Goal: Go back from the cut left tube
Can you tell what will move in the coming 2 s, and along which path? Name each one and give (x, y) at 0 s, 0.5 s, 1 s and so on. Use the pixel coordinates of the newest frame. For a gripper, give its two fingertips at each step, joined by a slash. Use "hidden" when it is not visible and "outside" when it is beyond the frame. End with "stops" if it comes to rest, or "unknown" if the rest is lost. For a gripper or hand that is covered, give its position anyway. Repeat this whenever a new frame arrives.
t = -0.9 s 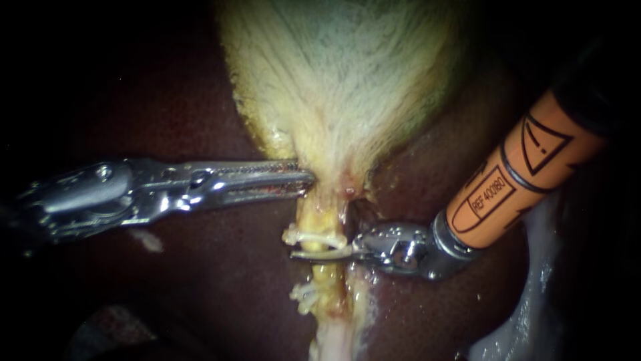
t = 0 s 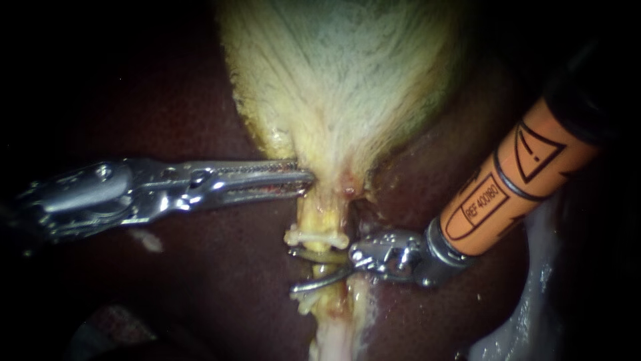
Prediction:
left gripper: (309, 165)/(314, 180) (309, 164)/(314, 179) (307, 162)/(312, 178) (310, 166)/(315, 182) (322, 183)/(327, 198)
right gripper: (288, 251)/(291, 290) (341, 264)/(359, 306) (406, 224)/(420, 274) (419, 204)/(428, 260) (415, 206)/(425, 263)

